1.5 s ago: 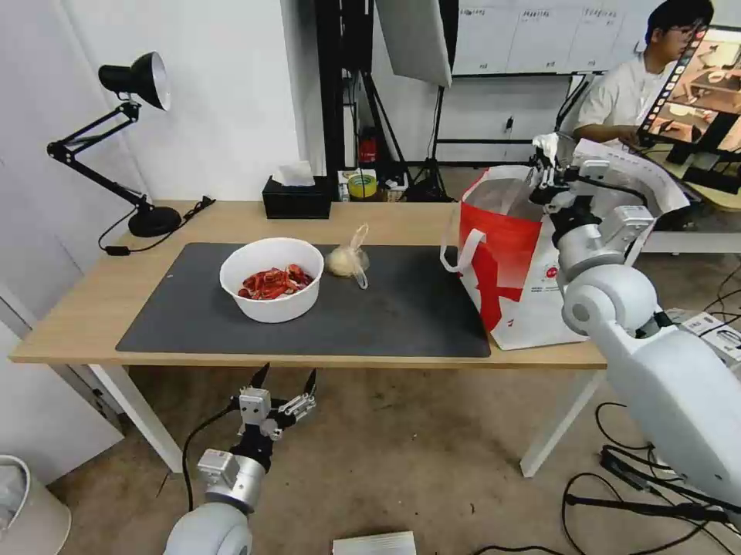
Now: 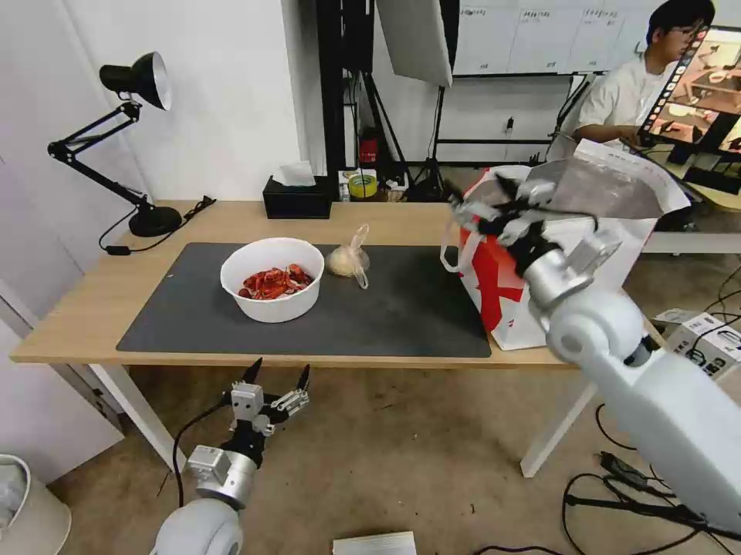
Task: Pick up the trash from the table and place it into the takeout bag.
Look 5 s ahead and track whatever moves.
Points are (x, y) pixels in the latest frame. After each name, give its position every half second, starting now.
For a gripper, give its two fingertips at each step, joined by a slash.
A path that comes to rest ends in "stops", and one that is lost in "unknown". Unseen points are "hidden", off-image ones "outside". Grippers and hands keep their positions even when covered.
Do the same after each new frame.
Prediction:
robot's left gripper: (260, 361)/(309, 367) (254, 360)/(303, 365) (251, 362)/(300, 368) (245, 362)/(294, 368) (247, 364)/(296, 370) (246, 363)/(295, 368) (240, 364)/(290, 369) (237, 365)/(286, 369) stops
robot's right gripper: (493, 178)/(444, 186) (463, 250)/(417, 271) (481, 323)/(435, 339) (484, 357)/(437, 368) (489, 367)/(442, 377) (488, 356)/(441, 366) (438, 267)/(393, 279) (404, 226)/(362, 232) (389, 210)/(349, 214) (374, 235)/(337, 243) (372, 247)/(337, 259)

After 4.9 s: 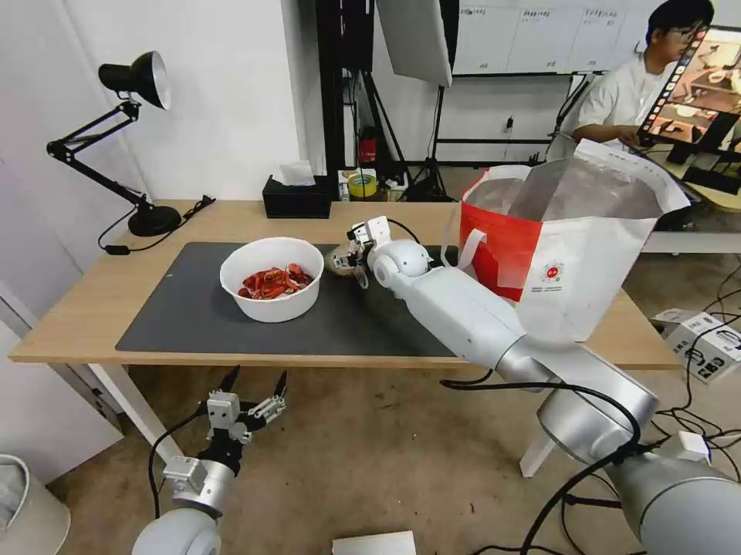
small knotted plastic bag of food: (347, 259) (347, 259) (349, 258) (363, 250) (404, 216) (445, 183) (489, 157) (533, 161) (534, 172) hidden hidden
robot's left gripper: (237, 369)/(286, 373) (235, 368)/(285, 372) (235, 368)/(284, 372) (238, 367)/(287, 372) (240, 367)/(289, 372) (239, 374)/(289, 378) (252, 376)/(301, 382) (255, 375)/(304, 382) stops
robot's right gripper: (372, 246)/(336, 258) (371, 249)/(337, 262) (361, 255)/(341, 262) (356, 260)/(355, 261) (360, 210)/(360, 210) (394, 174)/(394, 174) (494, 155)/(494, 155) (533, 163)/(533, 163) (554, 172)/(530, 173) (574, 171)/(518, 174) (581, 166)/(520, 169)

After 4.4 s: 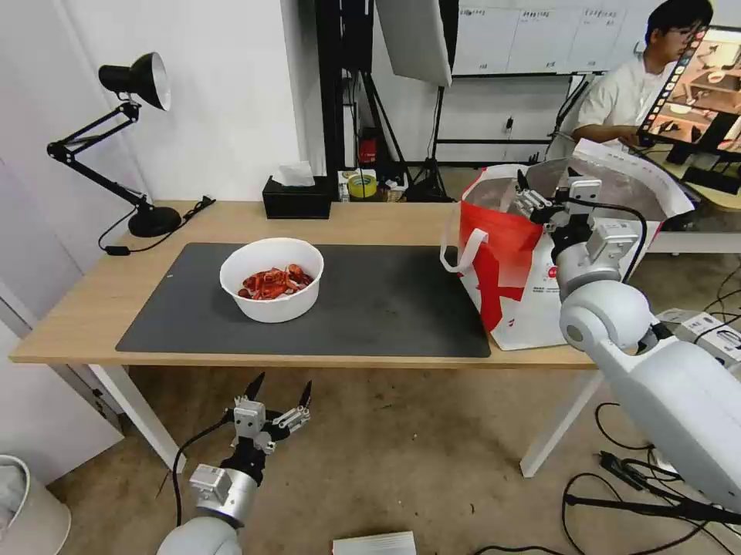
robot's left gripper: (262, 376)/(311, 383) (261, 374)/(310, 382) (257, 371)/(307, 379) (239, 369)/(290, 374) (233, 369)/(284, 374) (226, 364)/(277, 368) (185, 303)/(238, 301) (176, 241)/(226, 237) (191, 269)/(235, 264) (207, 272)/(250, 267) (207, 278)/(250, 273)
robot's right gripper: (572, 171)/(520, 173) (581, 167)/(520, 170) (547, 180)/(490, 186) (487, 238)/(436, 252) (473, 308)/(426, 326) (477, 331)/(430, 348) (476, 333)/(429, 350) (473, 334)/(427, 351) (470, 343)/(424, 360) stops

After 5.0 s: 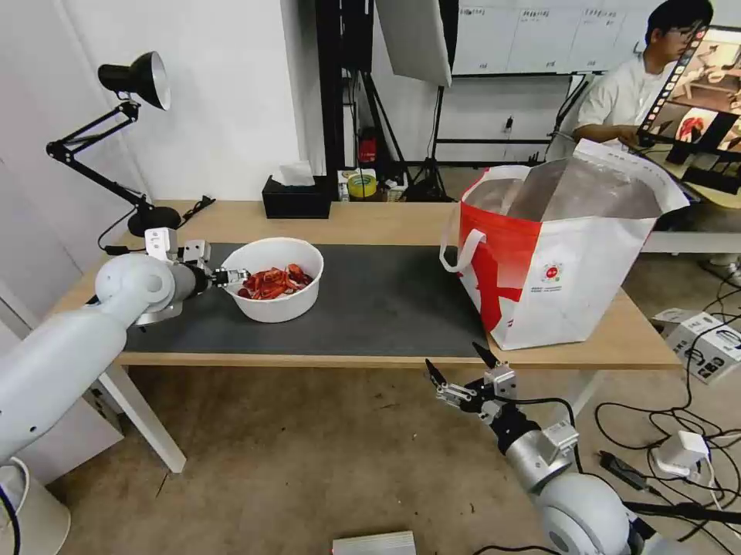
white bowl of crayfish shells: (272, 279) (272, 279) (277, 287) (279, 275) (306, 217) (386, 138) (457, 105) (501, 109) (509, 125) (517, 142) (526, 168)
robot's left gripper: (207, 278)/(250, 273) (220, 280)/(247, 276) (235, 285)/(239, 284) (237, 263)/(238, 263) (259, 210)/(259, 210) (330, 123)/(330, 123) (396, 88)/(396, 88) (437, 87)/(437, 87) (474, 93)/(474, 93) (479, 102)/(479, 102) (484, 130)/(484, 130)

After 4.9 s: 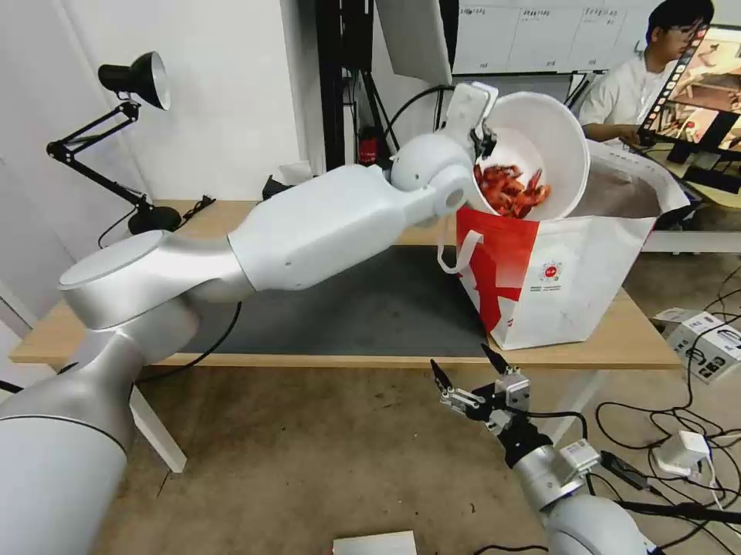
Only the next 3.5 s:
white bowl of crayfish shells: (524, 161) (526, 196) (514, 227) (527, 239) stops
robot's left gripper: (481, 121)/(482, 121) (485, 150)/(491, 153) (468, 135)/(502, 147) (398, 140)/(450, 153) (282, 200)/(330, 207) (226, 245)/(275, 249) (224, 280)/(273, 284) (204, 310)/(254, 311)

